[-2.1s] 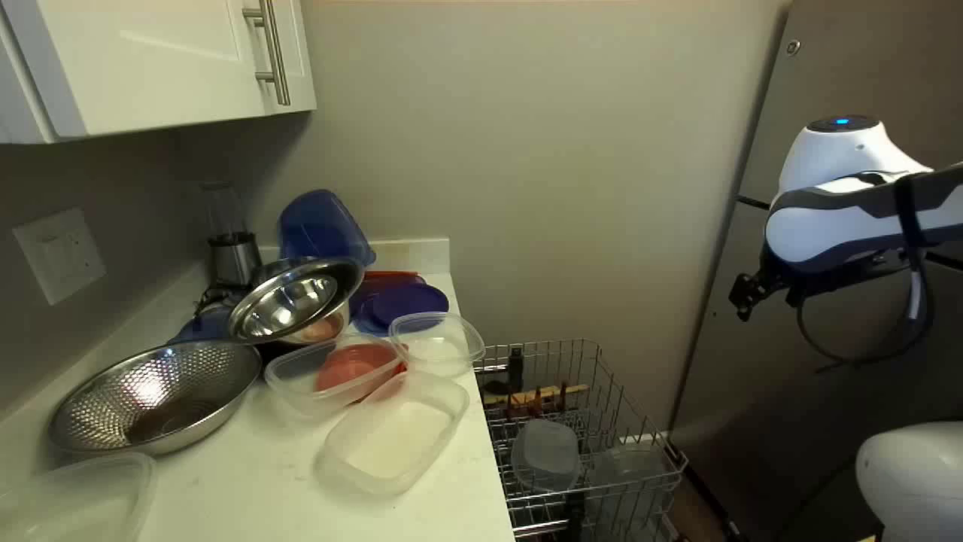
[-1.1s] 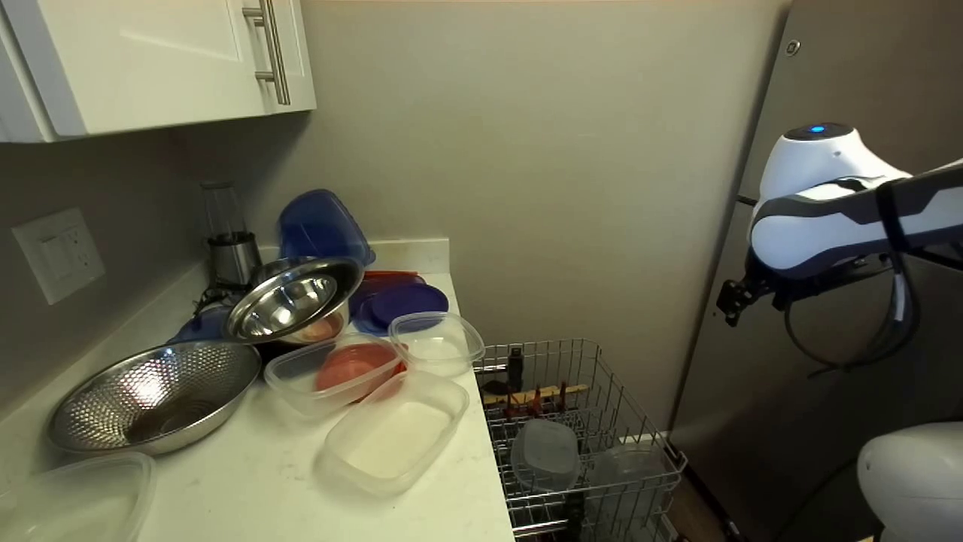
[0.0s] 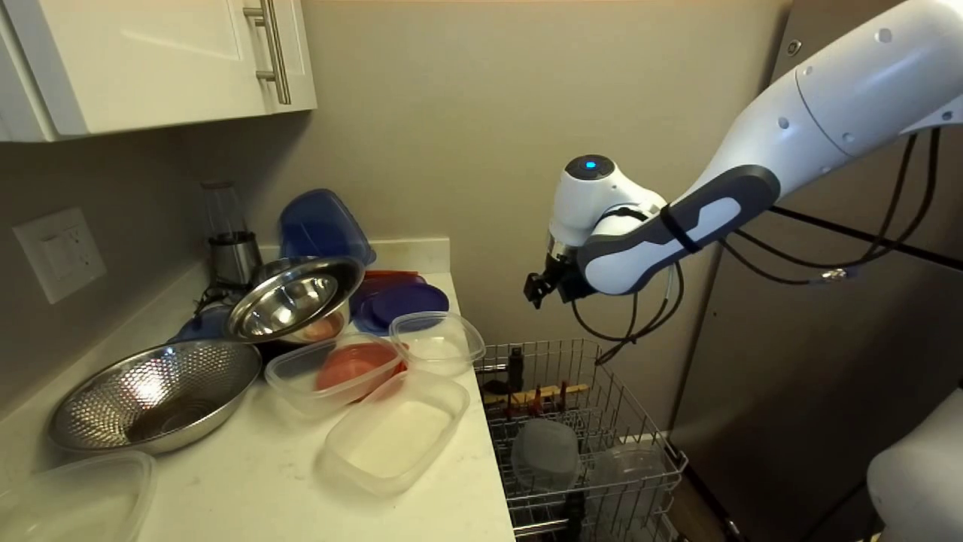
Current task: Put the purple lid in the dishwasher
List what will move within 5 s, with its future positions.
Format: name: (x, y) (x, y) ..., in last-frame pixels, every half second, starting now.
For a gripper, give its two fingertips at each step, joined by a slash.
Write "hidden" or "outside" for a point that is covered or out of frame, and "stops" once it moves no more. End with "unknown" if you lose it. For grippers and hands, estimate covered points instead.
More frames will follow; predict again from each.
gripper: (574, 294)/(539, 305) (544, 283)/(512, 296) (513, 283)/(482, 296) (513, 282)/(482, 295) (513, 282)/(482, 295) (513, 282)/(482, 295) (513, 282)/(482, 295) (491, 279)/(461, 293) (483, 274)/(451, 281) (483, 283)/(454, 277) (467, 295)/(442, 283)

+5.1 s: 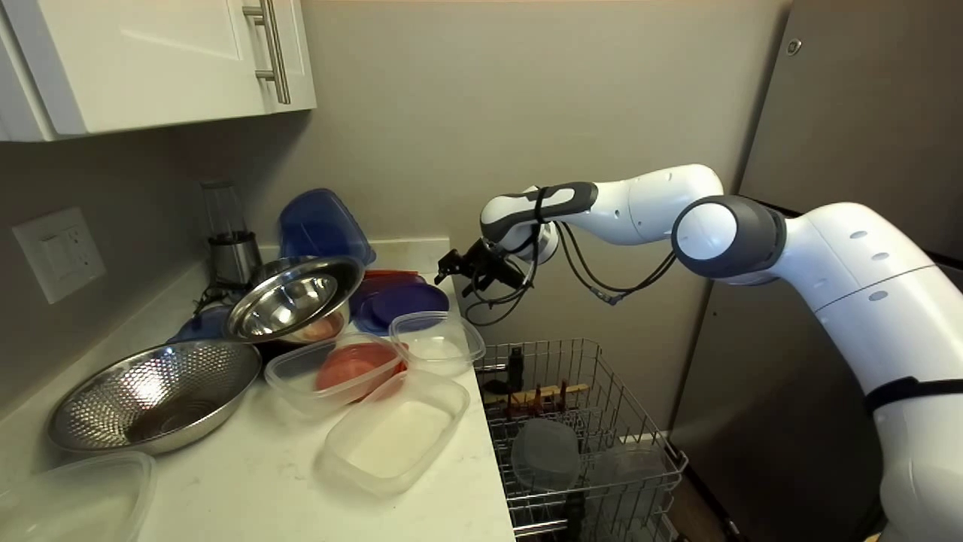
round purple lid: (409, 304) (409, 304) (408, 305) (406, 306) (405, 307) (405, 307) (405, 308) (397, 311) (391, 310) (386, 308) (378, 292)
gripper: (462, 295)/(437, 283) (453, 295)/(428, 283) (450, 303)/(425, 289) (444, 302)/(420, 287) (438, 304)/(415, 287) (438, 302)/(415, 284) (437, 304)/(414, 287) (431, 305)/(412, 290) (422, 300)/(415, 294) (416, 293)/(413, 290) (394, 269)/(392, 266)

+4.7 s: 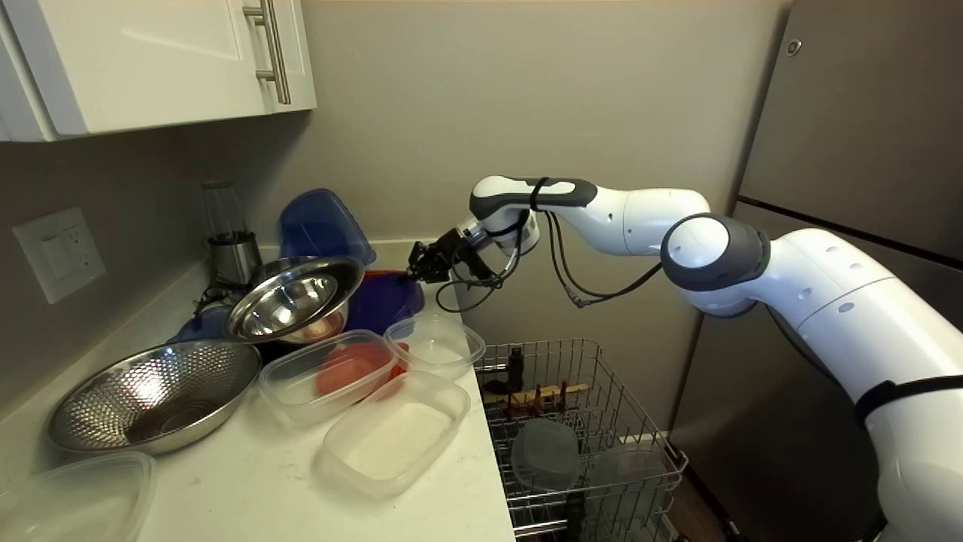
round purple lid: (384, 307) (374, 279) (388, 247) (440, 260) (492, 273) (533, 311) (533, 369) (518, 387) (510, 394) (507, 399) (505, 405)
gripper: (405, 285)/(402, 282) (395, 253)/(392, 250) (414, 220)/(410, 218) (450, 207)/(446, 206) (502, 212)/(498, 213) (541, 280)/(537, 281) (539, 339)/(534, 339) (522, 356)/(518, 357) (510, 353)/(506, 353) (512, 362)/(508, 363) (511, 374)/(507, 374)

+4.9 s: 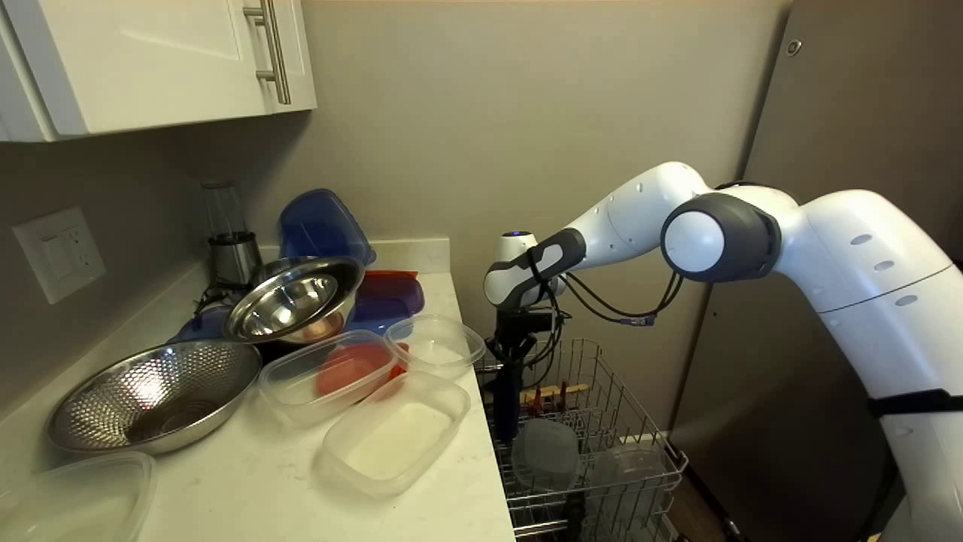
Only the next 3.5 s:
gripper: (512, 371)/(508, 371) (509, 378)/(505, 378) (508, 379)/(500, 381) (515, 375)/(492, 379) (518, 371)/(487, 375) (515, 363)/(484, 369) (523, 321)/(493, 330) (529, 310)/(497, 319)

